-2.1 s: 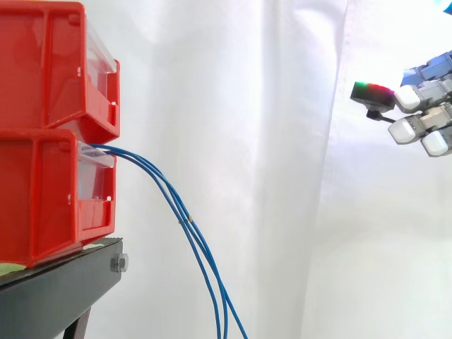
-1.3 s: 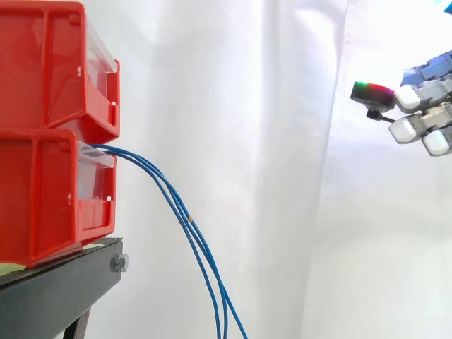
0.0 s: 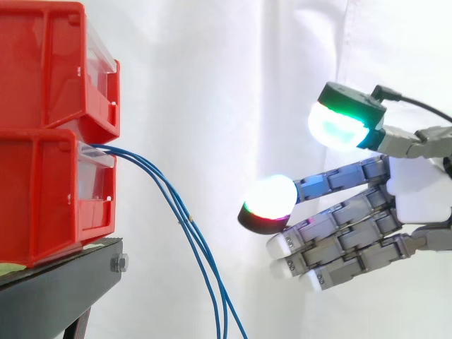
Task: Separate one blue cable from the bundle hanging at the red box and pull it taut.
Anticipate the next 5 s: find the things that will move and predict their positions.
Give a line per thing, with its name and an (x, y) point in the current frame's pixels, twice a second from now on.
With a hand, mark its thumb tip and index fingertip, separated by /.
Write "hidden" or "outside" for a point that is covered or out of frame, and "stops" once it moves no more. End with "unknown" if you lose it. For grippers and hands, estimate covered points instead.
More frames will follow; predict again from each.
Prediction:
blue cable: (188, 218) (188, 218) (188, 218) (188, 218) (188, 218) (188, 217) (192, 213) (198, 207) (204, 203) (211, 200) (215, 196)
blue cable: (187, 215) (187, 215) (187, 215) (187, 215) (187, 215) (188, 214) (192, 213) (198, 210) (204, 207) (211, 203) (215, 199)
blue cable: (181, 221) (181, 221) (181, 221) (179, 222) (179, 222) (182, 221) (190, 218) (198, 213) (205, 210) (212, 206) (217, 201)
five-fingered robot hand: (321, 132)/(266, 193) (271, 184)/(218, 239) (244, 186)/(180, 245) (242, 189)/(172, 253) (234, 206)/(165, 268) (224, 208)/(169, 258) (215, 207)/(177, 241) (214, 212)/(187, 233) (218, 205)/(193, 229) (224, 220)/(201, 221) (224, 199)/(204, 214)

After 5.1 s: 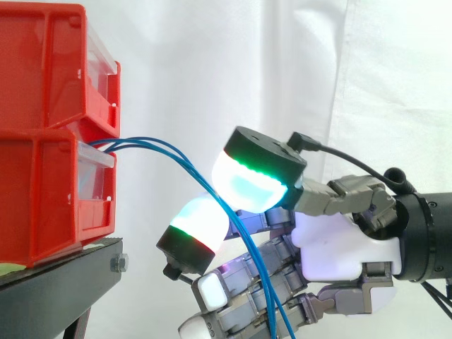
blue cable: (215, 195) (232, 184) (232, 176) (237, 177) (240, 178) (241, 178) (239, 177) (235, 174) (236, 175) (236, 175) (243, 163)
blue cable: (215, 198) (230, 184) (227, 175) (234, 177) (237, 177) (238, 177) (235, 179) (230, 185) (231, 184) (231, 185) (219, 197)
blue cable: (218, 201) (232, 186) (229, 179) (235, 179) (238, 179) (238, 179) (235, 183) (228, 191) (228, 191) (225, 193) (213, 203)
five-fingered robot hand: (224, 193)/(204, 213) (217, 166)/(208, 189) (234, 174)/(214, 184) (223, 163)/(213, 182) (217, 158)/(213, 181) (215, 157)/(214, 181) (218, 161)/(214, 181) (225, 166)/(214, 181) (217, 146)/(214, 181) (216, 140)/(215, 183) (225, 132)/(226, 174)

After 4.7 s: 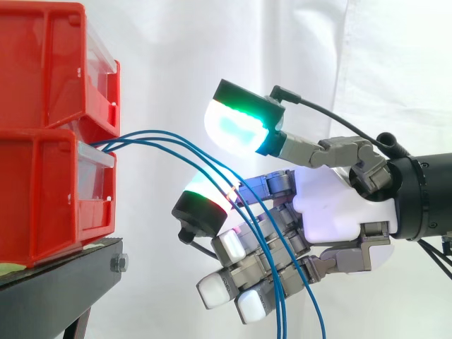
blue cable: (236, 175) (248, 156) (249, 146) (250, 143) (255, 143) (253, 142) (249, 131) (246, 135) (244, 139) stops
blue cable: (231, 185) (210, 204) (207, 208) stops
blue cable: (225, 194) (205, 210) (200, 214) (199, 215) stops
five-fingered robot hand: (216, 138)/(215, 184) (231, 128)/(233, 168) (238, 130)/(241, 161) (236, 126)/(242, 158) (233, 132)/(239, 154) (232, 132)/(239, 153) (230, 122)/(238, 142) (228, 126)/(235, 145) (227, 130)/(234, 148) (227, 132)/(235, 154) (226, 131)/(236, 157)

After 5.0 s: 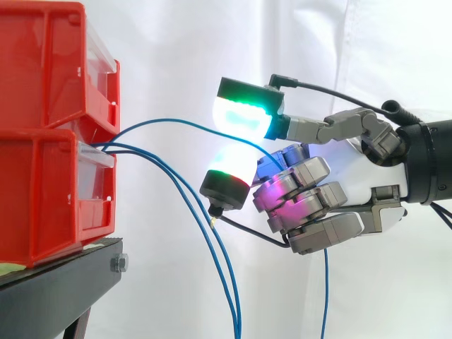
five-fingered robot hand: (226, 131)/(236, 157) (229, 124)/(234, 156) (227, 135)/(235, 155) (226, 117)/(235, 154) (225, 125)/(235, 150) (222, 127)/(233, 151) (219, 128)/(231, 151) (216, 129)/(230, 151) (217, 117)/(227, 148) (217, 127)/(227, 148) (216, 120)/(227, 148)

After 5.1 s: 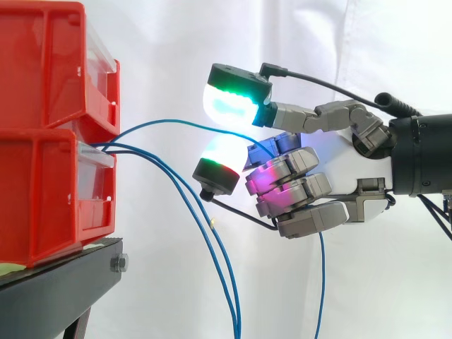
blue cable: (243, 136) (240, 136) (239, 136) (238, 201) (237, 194) (237, 197) stops
five-fingered robot hand: (216, 119)/(227, 148) (215, 126)/(229, 148) (215, 126)/(231, 148) (238, 196)/(252, 218) (238, 190)/(251, 212) (239, 193)/(252, 214) stops

